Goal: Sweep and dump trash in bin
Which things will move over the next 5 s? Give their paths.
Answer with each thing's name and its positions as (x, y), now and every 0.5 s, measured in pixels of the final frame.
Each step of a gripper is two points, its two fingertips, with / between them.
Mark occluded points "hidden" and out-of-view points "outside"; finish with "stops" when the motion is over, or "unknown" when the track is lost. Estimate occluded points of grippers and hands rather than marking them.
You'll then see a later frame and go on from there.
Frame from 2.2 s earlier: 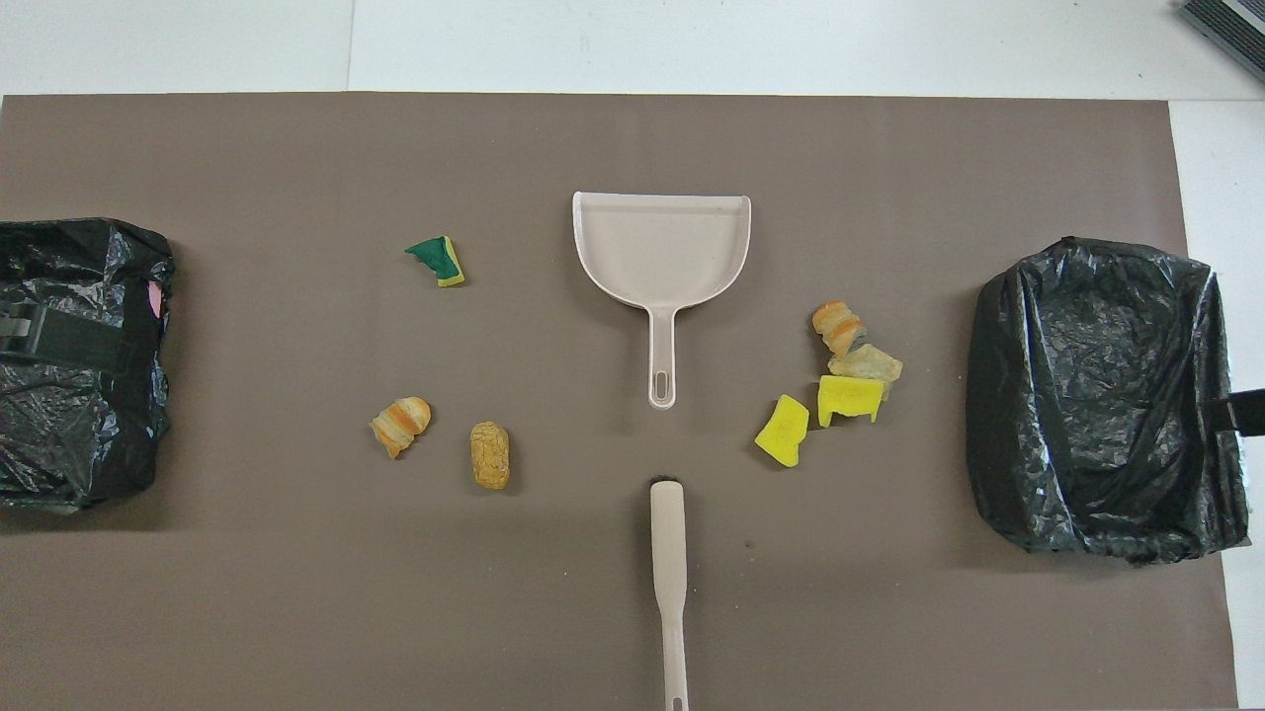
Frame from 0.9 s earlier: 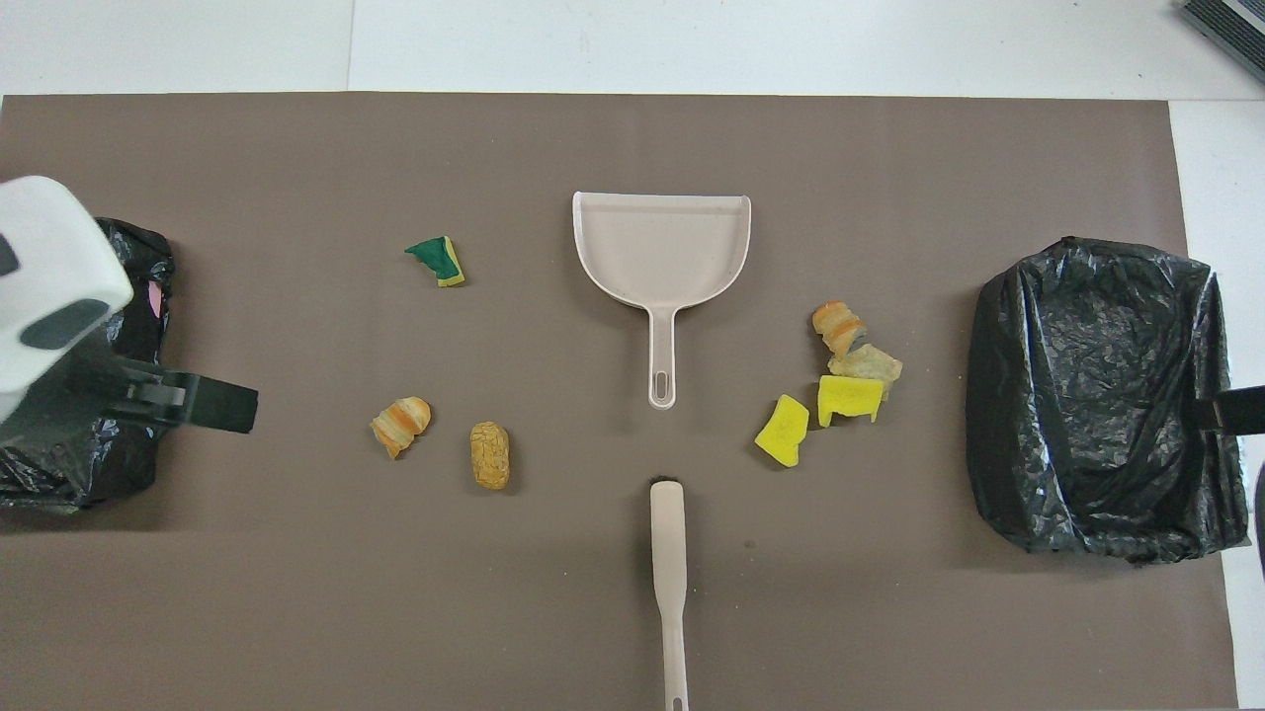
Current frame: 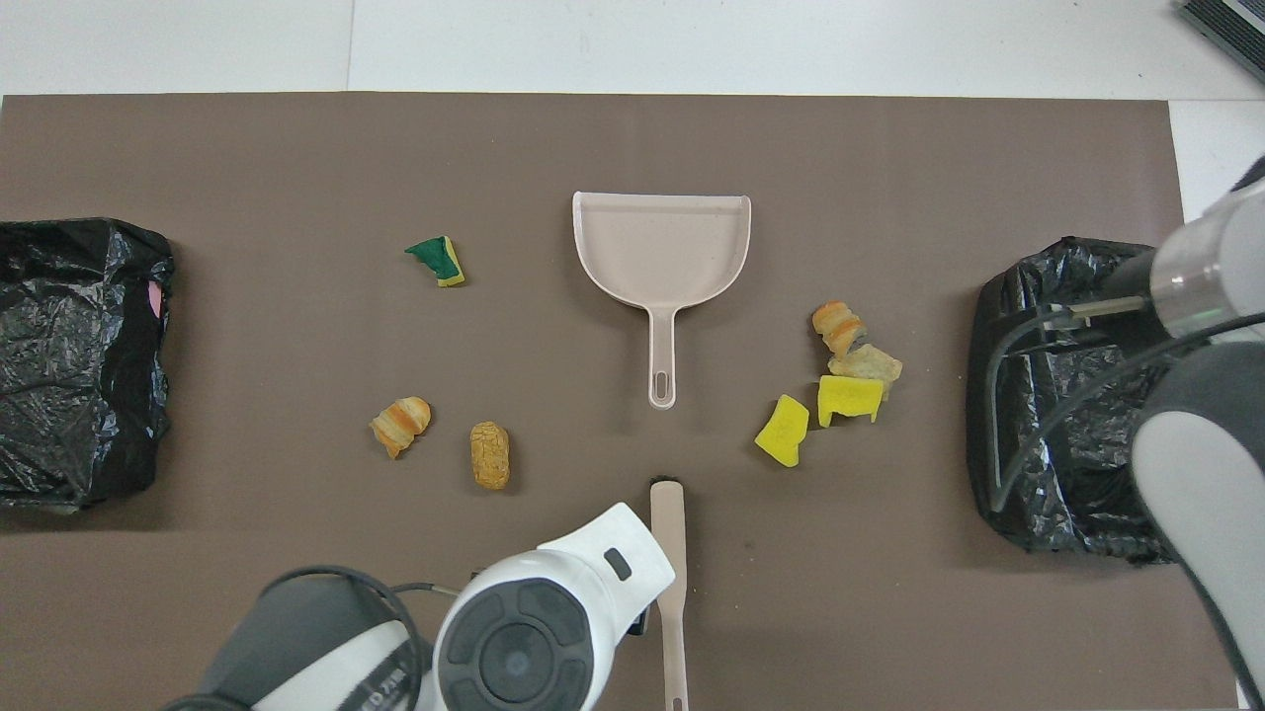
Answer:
beige dustpan: (662, 273) (662, 273) (662, 273) (662, 273) (662, 273) (662, 273) (657, 275) (655, 257) (674, 251) (692, 285) (684, 338)
beige hand brush: (670, 596) (670, 596) (670, 596) (672, 597) (671, 599) (644, 604) (557, 572) (425, 479) (362, 354) (357, 237) (353, 231)
robot's left gripper: (606, 594)/(515, 580) (675, 649)/(595, 637) (702, 654)/(628, 646) (689, 660)/(659, 658) (682, 660)/(660, 659) (649, 677)/(627, 675) (557, 643)/(534, 639) (414, 554)/(390, 546) (325, 402)/(304, 391) (320, 287)/(302, 273) (303, 258)/(290, 242)
robot's right gripper: (1102, 336)/(999, 345) (896, 300)/(809, 297) (765, 326)/(683, 317) (706, 331)/(630, 325) (700, 348)/(629, 344) (680, 351)/(643, 349) (666, 353)/(643, 352) (679, 338)/(654, 341) (746, 332)/(722, 343) (790, 327)/(775, 349) (798, 356)/(790, 381)

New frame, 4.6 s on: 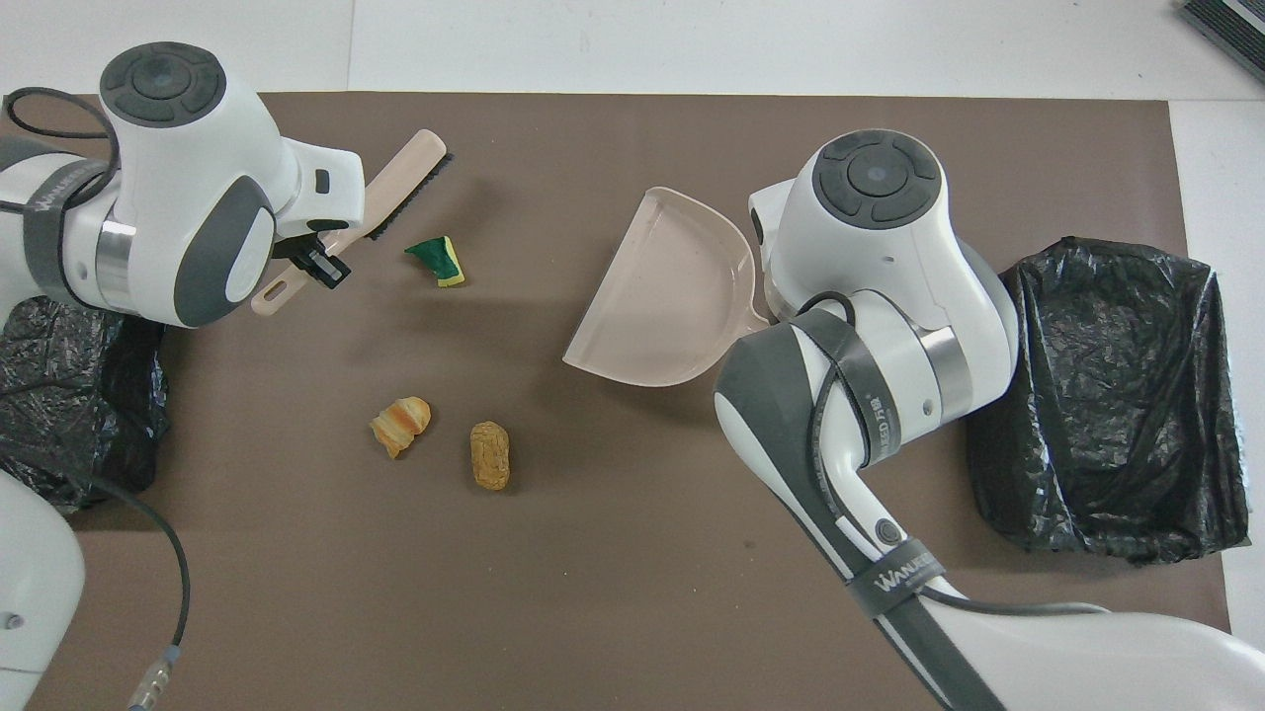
beige dustpan: (692, 298) (682, 348) (666, 400) (657, 430) (653, 453) (654, 463) stops
beige hand brush: (354, 221) (353, 234) (356, 266) (363, 327) (361, 379) (339, 428) (336, 467) (379, 475) (439, 489) (477, 508) (526, 516)
green and yellow sponge piece: (437, 261) (437, 261) (435, 280) (442, 337) (442, 376) (419, 386) (401, 394) (437, 403) (496, 418) (531, 434) (586, 434)
striped toy croissant: (401, 425) (401, 425) (401, 425) (401, 425) (401, 425) (401, 429) (403, 438) (434, 445) (491, 459) (529, 472) (601, 492)
golden brown nugget: (490, 454) (490, 454) (490, 454) (490, 454) (490, 454) (490, 454) (490, 454) (496, 456) (524, 477) (551, 500) (583, 531)
robot's left gripper: (317, 271)/(300, 257) (300, 256)/(287, 239) (304, 290)/(298, 272) (291, 360)/(285, 341) (318, 406)/(307, 388) (307, 479)/(286, 469) (314, 520)/(290, 517) (368, 526)/(345, 525) (444, 542)/(423, 539) (473, 558)/(451, 555) (531, 572)/(509, 571)
robot's right gripper: (793, 333)/(782, 356) (787, 366)/(780, 391) (772, 407)/(767, 432) (761, 439)/(757, 464) (755, 447)/(754, 472) stops

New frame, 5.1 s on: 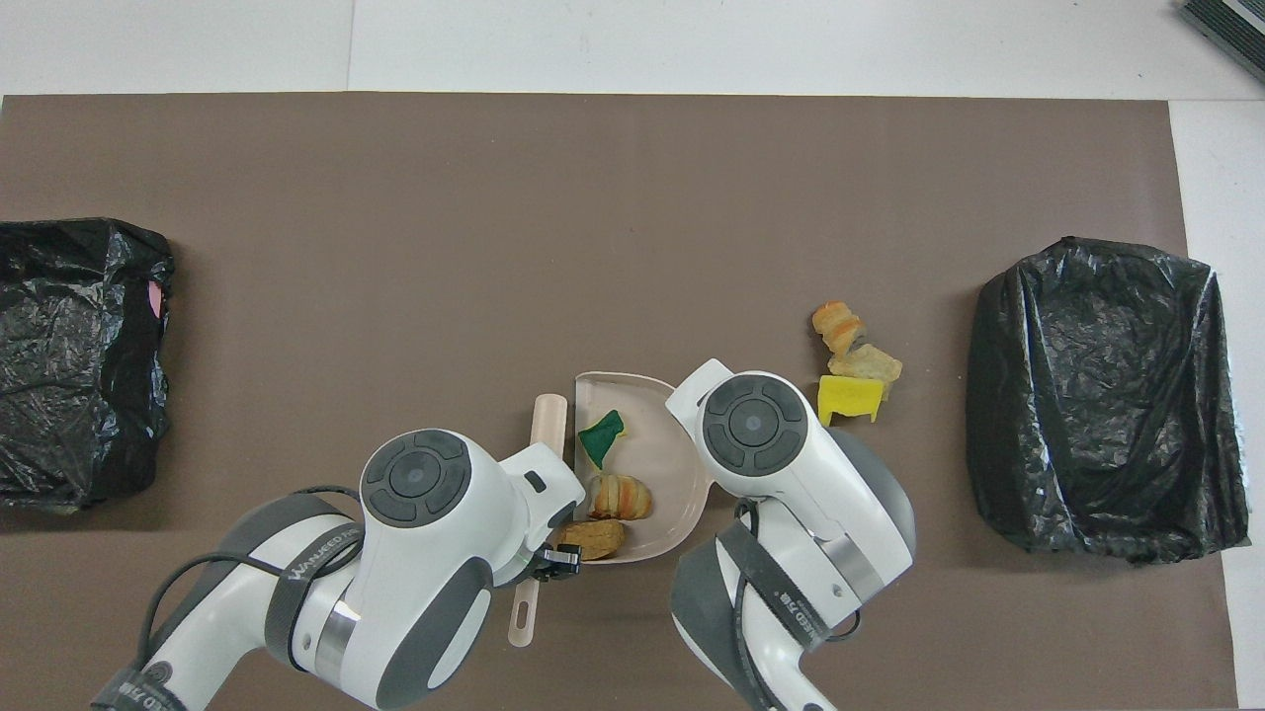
beige dustpan: (654, 466) (658, 466) (666, 461) (697, 432) (780, 372) (926, 327) (1093, 331) (1206, 344) (1227, 350) (1226, 352) (1239, 359)
beige hand brush: (538, 517) (565, 480) (542, 489) (520, 537) (541, 603) (570, 640) (575, 651) stops
green and yellow sponge piece: (601, 434) (607, 434) (612, 429) (641, 397) (719, 336) (860, 288) (1020, 291) (1125, 312) (1132, 328) (1122, 334) (1110, 336)
striped toy croissant: (621, 498) (629, 498) (633, 491) (657, 462) (733, 405) (871, 363) (1033, 366) (1151, 380) (1167, 393) (1150, 398) (1138, 400)
golden brown nugget: (591, 539) (597, 539) (601, 531) (625, 498) (696, 440) (835, 398) (1001, 404) (1119, 422) (1107, 412) (1083, 397) (1081, 393)
robot's left gripper: (540, 570)/(519, 568) (572, 533)/(550, 531) (572, 527)/(549, 528) (528, 585)/(504, 588) (562, 666)/(538, 670) (589, 707)/(566, 709) outside outside (607, 687)/(530, 685) (556, 577)/(471, 572) (437, 415)/(341, 409)
robot's right gripper: (756, 452)/(755, 477) (762, 454)/(761, 479) (762, 453)/(762, 478) (795, 428)/(793, 453) (887, 378)/(883, 405) (1051, 341)/(1046, 369) (1243, 353)/(1239, 382) outside outside outside outside

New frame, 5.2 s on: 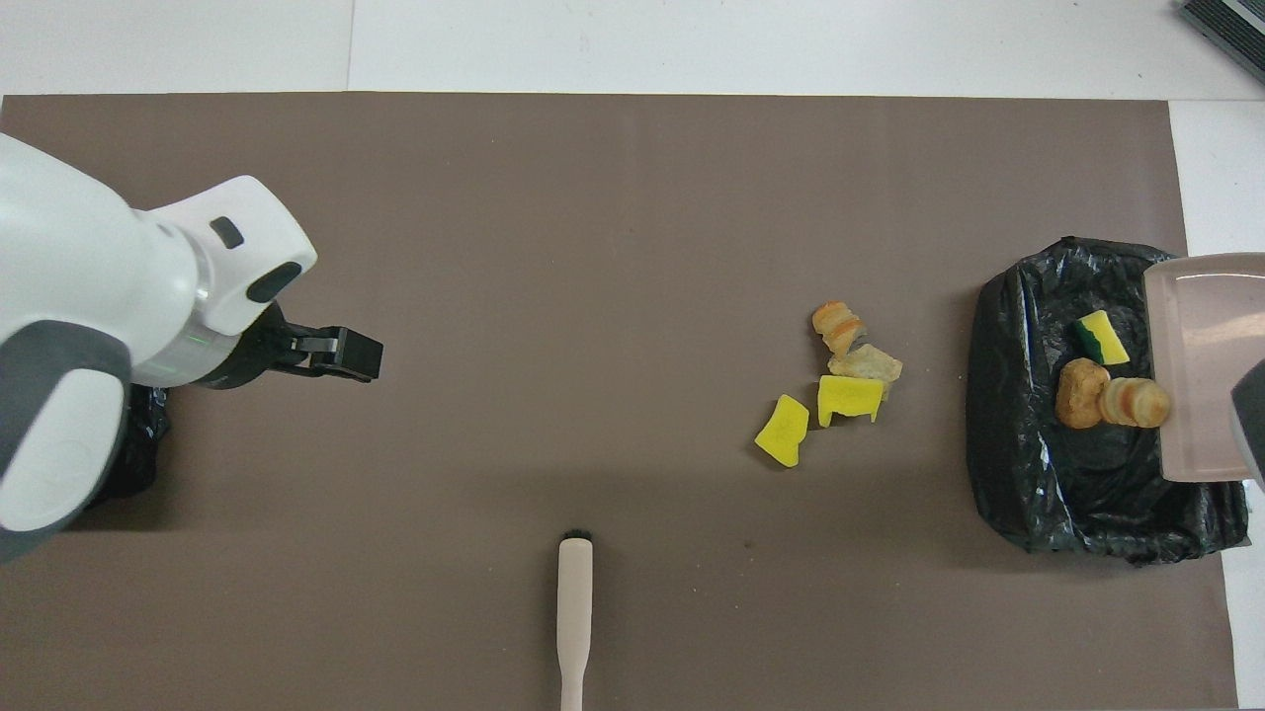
beige dustpan: (1249, 365) (1218, 358) (1011, 307) (799, 321) (689, 325) (613, 324) (596, 328) stops
robot's left gripper: (366, 368)/(264, 362) (175, 352)/(54, 340) (144, 355)/(18, 340) (128, 352)/(1, 339) (147, 356)/(21, 340) (146, 357)/(21, 341) (146, 357)/(21, 341) (146, 353)/(20, 338) (160, 342)/(36, 325) (365, 295)/(266, 276) (546, 318)/(465, 308)
robot's right gripper: outside outside (1169, 374)/(1146, 402) (868, 426)/(840, 440) (737, 422)/(709, 428) (633, 411)/(606, 412) (603, 408)/(578, 406) (605, 400)/(576, 399) (634, 384)/(555, 382) (672, 452)/(584, 451) (660, 627)/(572, 631)

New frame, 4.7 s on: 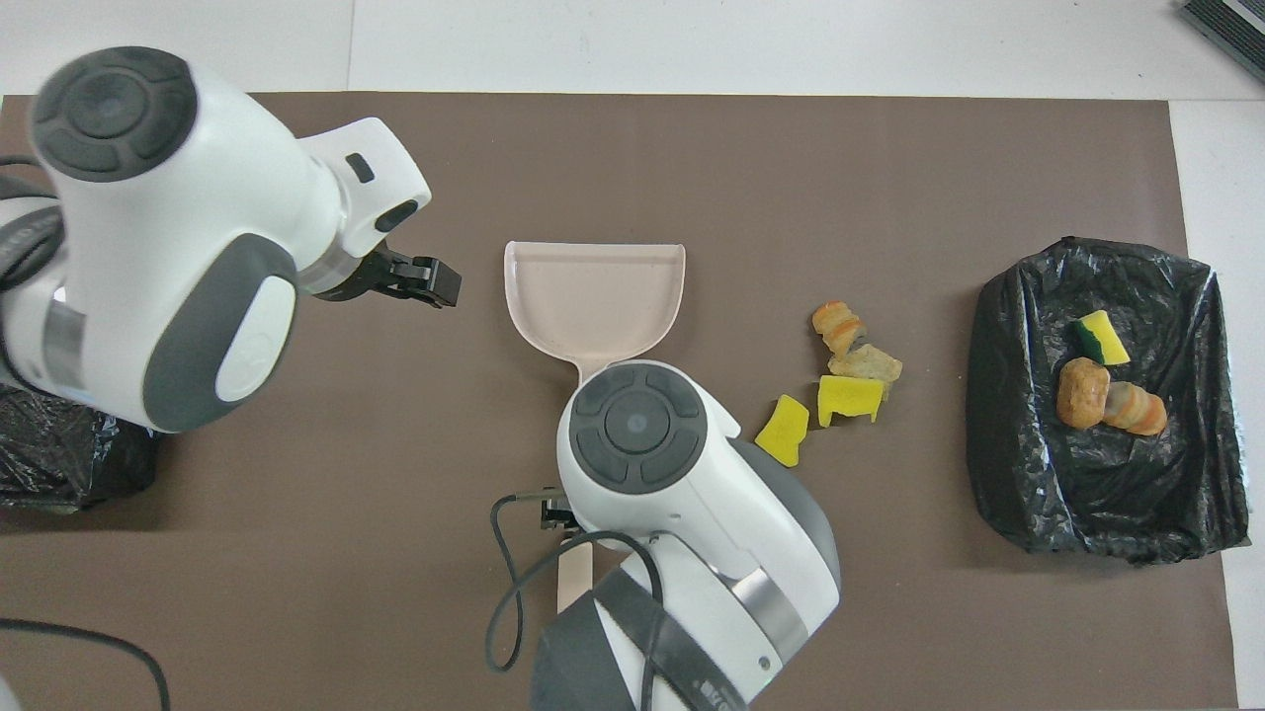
beige dustpan: (595, 324) (595, 324) (595, 324) (595, 324) (578, 316) (566, 316) (571, 341) (589, 373) (610, 409) (616, 427) (617, 441)
beige hand brush: (575, 650) (575, 650) (575, 650) (575, 650) (574, 652) (580, 652) (633, 634) (766, 567) (894, 464) (925, 428) (913, 421)
robot's left gripper: (428, 293)/(336, 276) (589, 344)/(511, 337) (629, 388)/(556, 381) (618, 386)/(566, 382) (580, 379)/(555, 374) (510, 375)/(493, 355) (496, 372)/(488, 347) (512, 395)/(507, 370) (535, 434)/(531, 409) (533, 449)/(530, 424) (538, 469)/(533, 444)
robot's right gripper: (672, 511)/(583, 512) (656, 667)/(569, 669) (610, 706)/(531, 702) outside/(533, 708) outside outside outside (782, 643)/(757, 643) (928, 520)/(904, 524) (985, 438)/(963, 447) (953, 454)/(932, 462)

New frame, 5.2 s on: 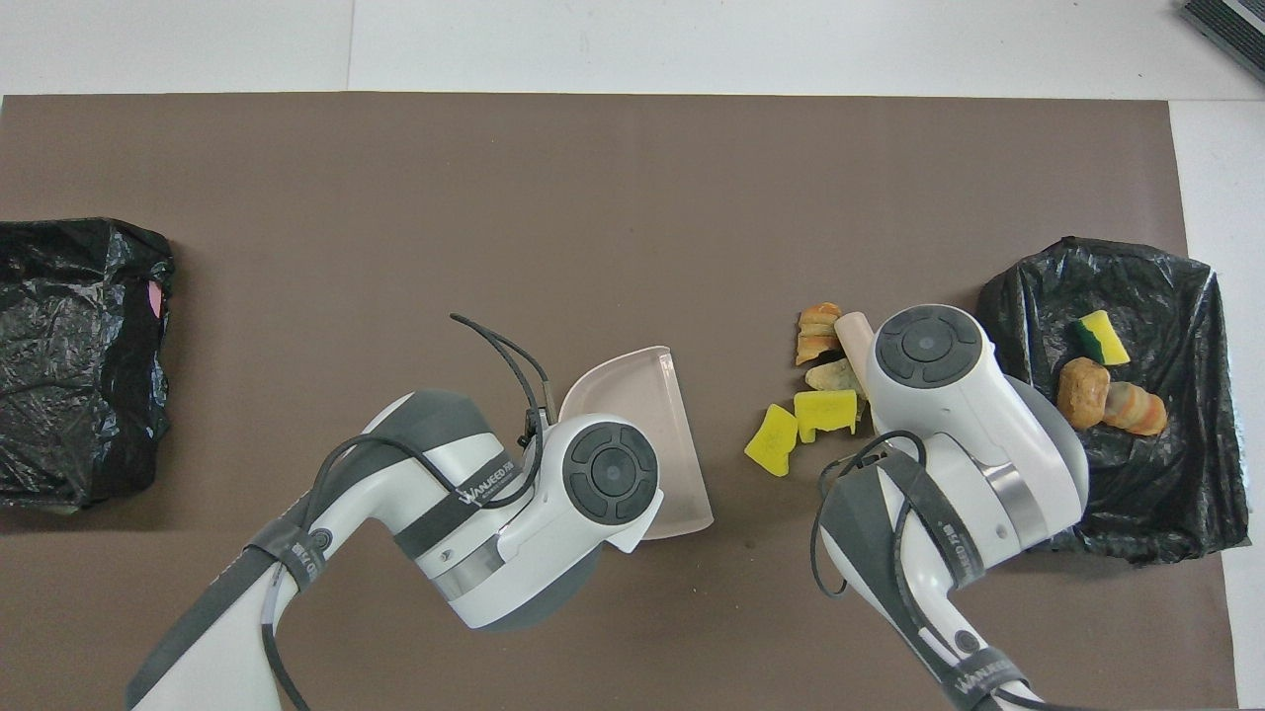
beige dustpan: (617, 452) (619, 470) (619, 470) (614, 468) (605, 460) (602, 448) (600, 444) (599, 444) (597, 442) (538, 415) (416, 378)
beige hand brush: (895, 433) (824, 464) (762, 488) (728, 501) (726, 488) (757, 445) (747, 443) (731, 484) (743, 501) (795, 468) (773, 484)
striped toy croissant: (816, 332) (767, 346) (710, 364) (676, 373) (655, 371) (649, 361) (644, 360) (627, 402) (628, 416) (573, 391) (466, 354)
pale pastry piece: (836, 379) (766, 410) (702, 431) (667, 436) (642, 434) (635, 422) (632, 421) (618, 446) (605, 446) (540, 415) (425, 383)
yellow sponge piece: (826, 413) (745, 432) (665, 436) (628, 439) (599, 440) (594, 428) (592, 426) hidden hidden (496, 405) (382, 374)
yellow sponge piece: (773, 438) (724, 477) (691, 499) (678, 502) (660, 502) (659, 487) (658, 482) (656, 493) (634, 501) (564, 476) (445, 448)
robot's left gripper: (538, 481)/(533, 456) (538, 501)/(533, 475) (538, 500)/(533, 475) (535, 498)/(530, 473) (530, 490)/(524, 465) (525, 479)/(518, 455) (523, 474)/(516, 450) (523, 473)/(517, 449) (512, 463)/(510, 438) (448, 425)/(449, 399) (326, 382)/(329, 354)
robot's right gripper: (931, 467)/(911, 475) (852, 505)/(833, 511) (791, 534)/(772, 539) (741, 553)/(722, 557) (758, 555)/(740, 556) (806, 492)/(787, 497) (774, 468)/(757, 477) (764, 530)/(747, 540) (775, 550)/(759, 557) (829, 522)/(811, 528) (800, 539)/(778, 539)

